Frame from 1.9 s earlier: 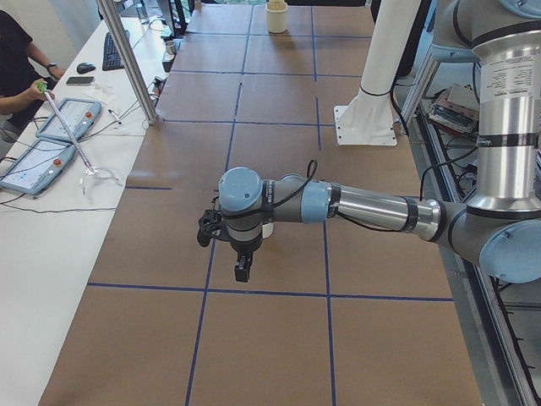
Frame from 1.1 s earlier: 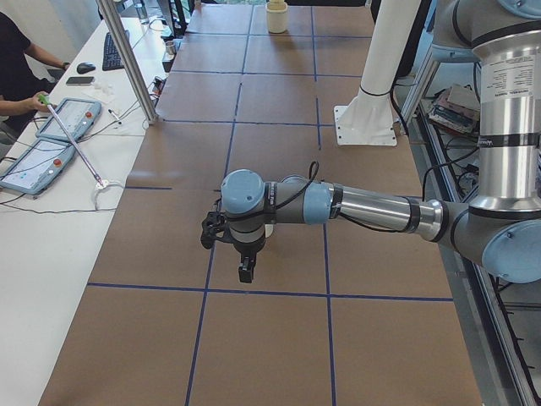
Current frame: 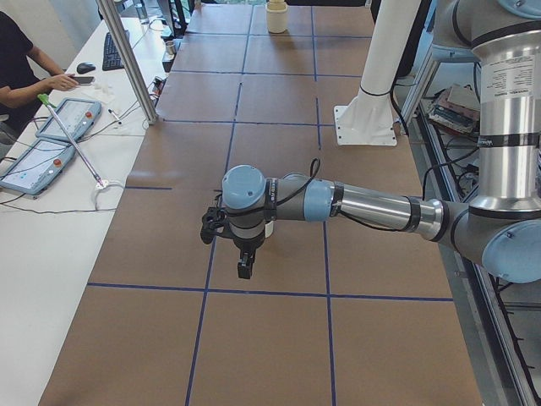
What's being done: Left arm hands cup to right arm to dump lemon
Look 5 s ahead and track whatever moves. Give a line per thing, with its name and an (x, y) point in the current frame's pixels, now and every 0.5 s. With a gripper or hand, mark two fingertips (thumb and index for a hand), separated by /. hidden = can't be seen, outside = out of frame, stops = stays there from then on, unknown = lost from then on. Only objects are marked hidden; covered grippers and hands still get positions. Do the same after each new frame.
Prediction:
white mug: (259, 225) (259, 225) (259, 225) (259, 225) (259, 225) (258, 222) (256, 209) (253, 197) (251, 185) (248, 147) (245, 109)
smartphone: (81, 80) (91, 69) (97, 62) (97, 64) (95, 63) stops
hand on the left: (74, 76)/(79, 83) (84, 68)/(92, 76) (92, 64)/(100, 72) (92, 66)/(99, 72) stops
hand on the right: (68, 79)/(74, 77) (83, 64)/(92, 62) (95, 56)/(104, 54) (97, 61)/(106, 58) stops
robot's left gripper: (248, 273)/(254, 243) (255, 265)/(257, 236) (266, 253)/(262, 227) (273, 244)/(267, 222) (273, 241)/(267, 220) (271, 239)/(266, 220) (269, 233)/(267, 225) (261, 209)/(261, 208) (253, 166)/(253, 165) (257, 128)/(257, 128) (253, 106)/(253, 105)
robot's right gripper: (289, 6)/(287, 0) (288, 7)/(287, 0) (288, 7)/(287, 1) (288, 8)/(287, 2) (288, 8)/(287, 2) (289, 8)/(287, 2) (289, 9)/(287, 3) (288, 9)/(287, 2) (284, 13)/(281, 8) (276, 24)/(270, 19) (267, 36)/(261, 30)

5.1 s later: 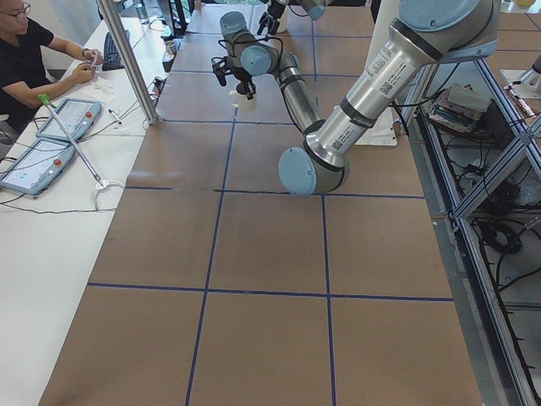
white mug: (244, 99) (246, 94) (248, 89) (254, 86) (263, 83) (272, 79) (275, 79) (276, 77) stops
robot's left gripper: (251, 101)/(251, 100) (252, 91)/(252, 90) (252, 87)/(251, 87) (263, 85)/(263, 84) (275, 82)/(275, 81) (279, 79)/(279, 79) (283, 79)/(282, 78) (285, 78)/(284, 78) (286, 77)/(286, 77) (287, 76)/(287, 75) (291, 74)/(285, 65)
robot's right gripper: (266, 41)/(259, 35) (274, 63)/(266, 54) (291, 79)/(282, 70) (288, 85)/(280, 75) (284, 85)/(278, 75) (284, 87)/(277, 76) (283, 87)/(277, 76) (281, 89)/(275, 77) stops

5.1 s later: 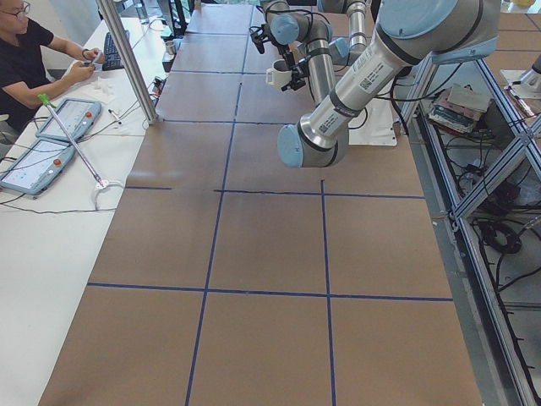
robot's left gripper: (291, 71)/(284, 58) (284, 71)/(275, 56) (282, 79)/(273, 64) (281, 83)/(271, 68) (280, 85)/(270, 70) stops
robot's right gripper: (282, 92)/(275, 80) (274, 82)/(270, 71) (266, 64)/(264, 54) (268, 39)/(267, 32) (267, 26)/(269, 24) (269, 16)/(271, 18) (270, 7)/(274, 14) (269, 2)/(273, 12) outside/(275, 11) outside/(274, 6) outside/(273, 0)

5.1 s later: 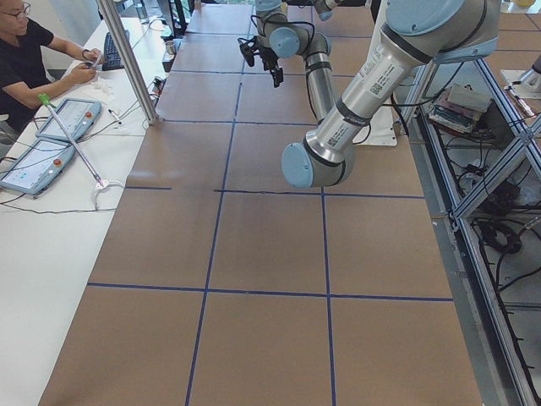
white mug: hidden hidden hidden hidden hidden hidden (249, 8) (252, 23) (257, 41) (266, 67) (270, 81)
smartphone: (96, 62) (95, 62) (95, 62) (95, 62) (95, 62) (95, 62) (95, 62) (95, 62) (95, 63) (96, 69) (98, 73)
robot's left gripper: (276, 87)/(267, 72) (276, 86)/(266, 71) (275, 86)/(266, 70) (275, 86)/(266, 69) (275, 86)/(266, 69) (275, 85)/(266, 69) (275, 87)/(266, 70) (272, 88)/(264, 71) (266, 89)/(259, 73) (258, 87)/(252, 71) (260, 82)/(254, 67)
robot's right gripper: outside outside outside outside outside outside/(257, 3) (251, 8)/(252, 16) (249, 31)/(248, 32) (254, 57)/(253, 54) (269, 85)/(267, 77) (271, 100)/(269, 89)

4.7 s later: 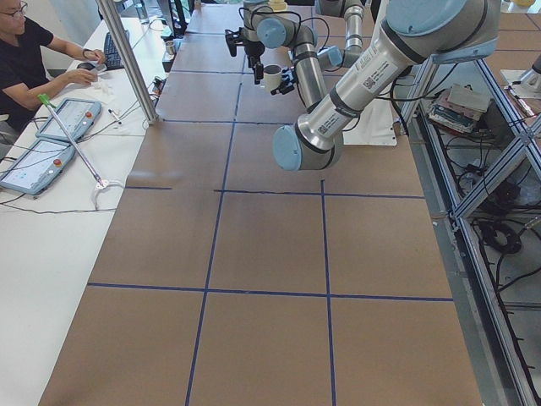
white mug: (270, 79) (270, 83) (270, 85) (268, 84) (266, 82) (265, 81) (266, 80) (267, 77) (265, 86) (260, 127) (255, 159)
hand on the right: (98, 60)/(104, 62) (100, 58)/(105, 61) (99, 56)/(104, 60) (93, 54)/(98, 56) (87, 52)/(92, 52) (76, 58)/(81, 57) (58, 77)/(64, 77) (68, 72)/(74, 71) (72, 68)/(78, 67) stops
robot's left gripper: (257, 85)/(251, 70) (263, 82)/(256, 68) (271, 87)/(264, 75) (274, 88)/(268, 77) (273, 87)/(269, 80) (272, 83)/(272, 82) (273, 81)/(272, 81) (274, 78)/(273, 77) (272, 88)/(271, 87) (264, 124)/(265, 124) (256, 163)/(256, 163)
robot's right gripper: (272, 93)/(269, 83) (270, 102)/(269, 90) (270, 102)/(268, 90) (267, 99)/(265, 87) (265, 97)/(263, 86) (265, 97)/(263, 86) (268, 100)/(266, 87) (272, 103)/(269, 90) (272, 102)/(269, 90) (266, 89)/(262, 78) (262, 72)/(258, 62)

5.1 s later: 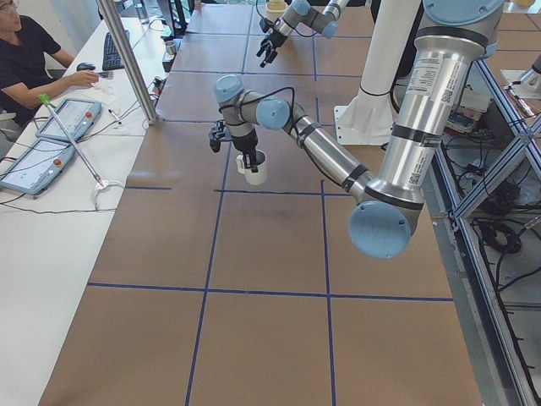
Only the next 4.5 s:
white mug: (254, 167) (252, 187) (251, 207) (252, 218) (255, 218) stops
robot's left gripper: (256, 172)/(256, 171) (256, 197)/(255, 196) (253, 218)/(252, 217) (260, 223)/(260, 222) (263, 225)/(260, 216) (257, 211)/(253, 189) (243, 200)/(242, 176) (235, 224)/(243, 199) (244, 269)/(254, 242) (251, 277)/(258, 248)
robot's right gripper: (262, 69)/(258, 59) (261, 58)/(258, 49) (262, 57)/(258, 48) (262, 55)/(259, 46) (262, 53)/(259, 45) (259, 41)/(255, 32) (261, 25)/(258, 15) (275, 13)/(271, 5) (285, 10)/(283, 2) (288, 10)/(287, 3)

